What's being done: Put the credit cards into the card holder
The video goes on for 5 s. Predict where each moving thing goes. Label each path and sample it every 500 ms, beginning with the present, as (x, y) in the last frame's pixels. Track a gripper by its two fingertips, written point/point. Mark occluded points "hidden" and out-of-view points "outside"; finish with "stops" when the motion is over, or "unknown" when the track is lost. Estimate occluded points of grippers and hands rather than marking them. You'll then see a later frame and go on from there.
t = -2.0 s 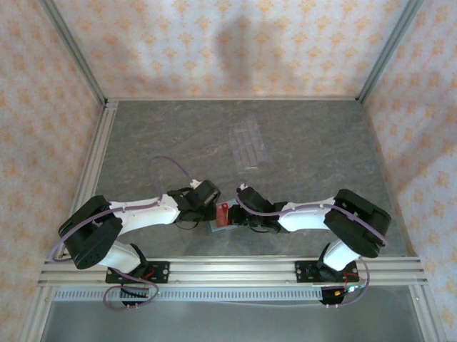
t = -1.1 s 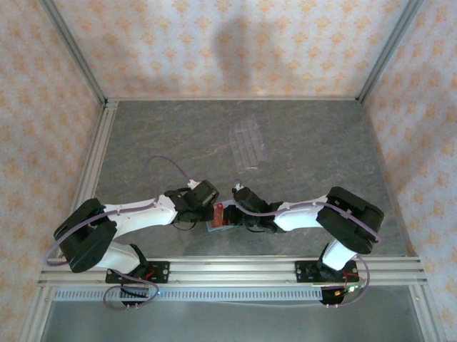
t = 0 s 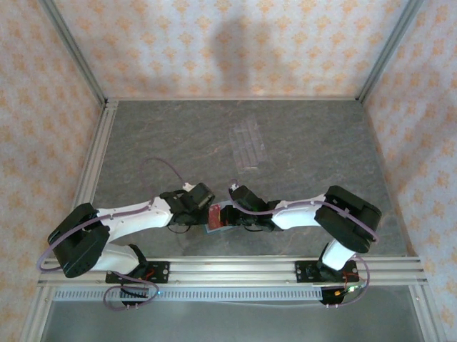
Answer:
teal card holder: (223, 217) (222, 217) (222, 217) (222, 217) (223, 217) (223, 217) (226, 215) (236, 211) (238, 208) stops
red credit card: (215, 217) (214, 217) (214, 217) (214, 217) (214, 217) (215, 217) (218, 216) (233, 211) hidden hidden hidden
robot's left gripper: (200, 216)/(200, 216) (200, 217)/(200, 217) (200, 217)/(200, 217) (200, 217)/(200, 217) (200, 217)/(200, 217) (201, 217)/(201, 217) (203, 216)/(203, 216) (223, 209)/(223, 209) (220, 208)/(220, 208) (205, 212)/(206, 212) (185, 212)/(189, 211)
robot's right gripper: (221, 216)/(221, 216) (221, 216)/(221, 216) (220, 217)/(220, 217) (219, 216)/(226, 216) (232, 207)/(246, 204) (243, 205)/(259, 202) (247, 205)/(247, 205) (244, 199)/(244, 199) (228, 203)/(228, 203) (218, 207)/(220, 207) (206, 204)/(217, 205)

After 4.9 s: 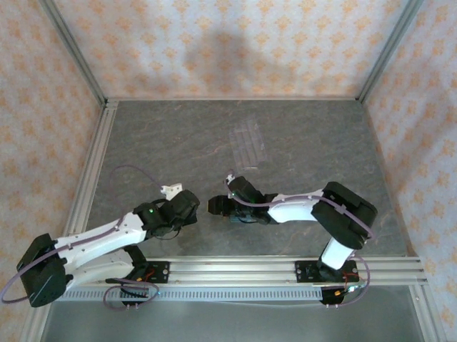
teal card holder: (241, 208) (241, 208) (241, 208) (241, 206) (241, 206) (241, 205) (242, 203) (245, 201) (241, 197) (242, 195) (256, 188)
robot's left gripper: (187, 212)/(190, 211) (187, 211)/(193, 210) (213, 199)/(219, 198) (225, 200)/(228, 200) (223, 203)/(225, 203) (222, 203)/(224, 203) (224, 202)/(226, 202) (227, 201)/(228, 200) (227, 201)/(228, 201) (227, 201)/(228, 200) (215, 202)/(218, 201)
robot's right gripper: (209, 206)/(218, 207) (220, 193)/(231, 192) (238, 207)/(240, 207) (236, 206)/(239, 206) (236, 206)/(239, 206) (240, 192)/(252, 194) (243, 204)/(257, 206) (242, 202)/(254, 205) (235, 198)/(246, 202) (237, 197)/(242, 199) (252, 198)/(254, 198)

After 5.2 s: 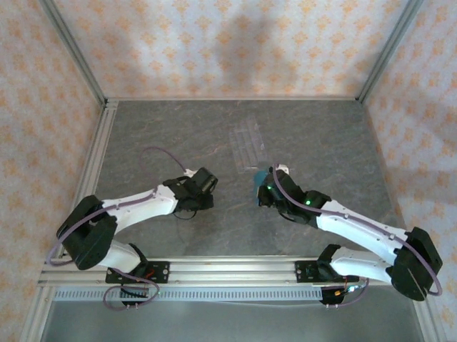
teal card holder: (261, 185) (241, 205) (240, 209) stops
robot's left gripper: (202, 201)/(207, 200) (193, 204)/(199, 203) (188, 202)/(194, 201) (202, 207)/(210, 207) (218, 212)/(227, 213) (218, 212)/(227, 213) (220, 210)/(229, 211) (222, 201)/(233, 201) (224, 203)/(234, 203) stops
robot's right gripper: (262, 191)/(264, 191) (267, 194)/(269, 194) (233, 208)/(246, 203) (256, 195)/(266, 194) (256, 197)/(262, 198) (256, 198)/(258, 198) (256, 198)/(256, 198) (256, 199)/(256, 199) (254, 200)/(254, 200) (247, 205)/(247, 205) (245, 205)/(245, 205)

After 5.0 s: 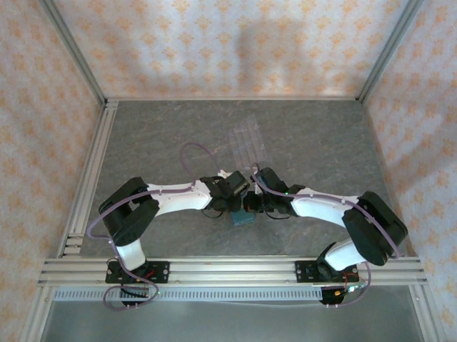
teal card holder: (241, 209) (241, 209) (240, 209) (238, 208) (236, 207) (236, 207) (238, 207) (239, 207) (239, 206) (240, 204) (238, 200)
robot's left gripper: (226, 203)/(236, 204) (226, 203)/(235, 204) (223, 203)/(233, 204) (217, 201)/(226, 200) (213, 202)/(222, 201) (212, 205)/(222, 204) (217, 206)/(226, 206) (217, 206)/(226, 206) (217, 206)/(225, 206) (224, 201)/(231, 200) (223, 198)/(229, 197)
robot's right gripper: (245, 205)/(245, 205) (243, 204)/(243, 204) (240, 204)/(240, 204) (235, 202)/(235, 202) (234, 202)/(237, 202) (238, 198)/(247, 198) (246, 207)/(256, 207) (242, 207)/(253, 208) (240, 205)/(249, 206) stops

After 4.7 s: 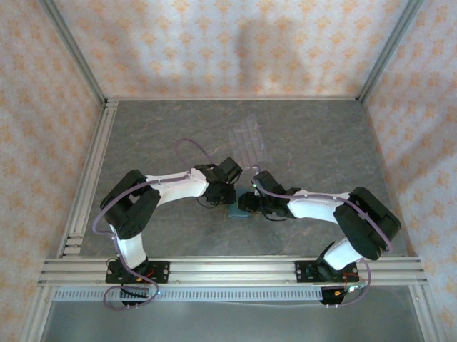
robot's left gripper: (225, 200)/(231, 200) (221, 194)/(228, 194) (210, 179)/(220, 178) (157, 161)/(185, 154) (128, 163)/(157, 150) (131, 165)/(159, 157) (123, 169)/(150, 161) (127, 163)/(153, 157) (131, 162)/(156, 157) stops
robot's right gripper: (241, 204)/(249, 206) (238, 200)/(246, 202) (242, 185)/(258, 188) (272, 161)/(297, 168) (317, 151)/(343, 164) (322, 164)/(347, 175) (313, 162)/(338, 170) (317, 154)/(341, 163) stops

